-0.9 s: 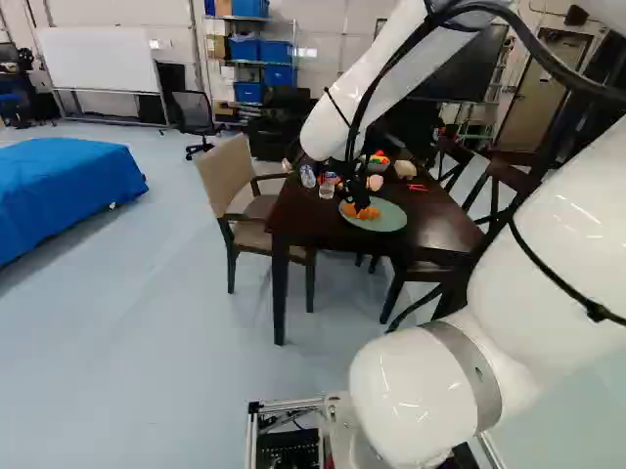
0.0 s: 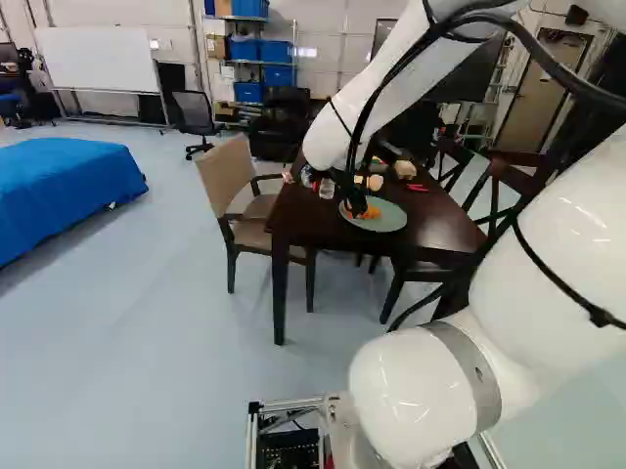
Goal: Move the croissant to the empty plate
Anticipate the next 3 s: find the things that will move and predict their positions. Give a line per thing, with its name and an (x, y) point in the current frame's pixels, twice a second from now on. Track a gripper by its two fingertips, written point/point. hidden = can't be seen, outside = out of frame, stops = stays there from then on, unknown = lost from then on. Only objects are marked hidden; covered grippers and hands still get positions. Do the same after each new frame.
robot's right gripper: (321, 193)/(353, 219) (315, 198)/(349, 223) (309, 203)/(344, 225) (307, 208)/(344, 224) (310, 211)/(349, 221) (316, 213)/(356, 218) (322, 215)/(363, 216)

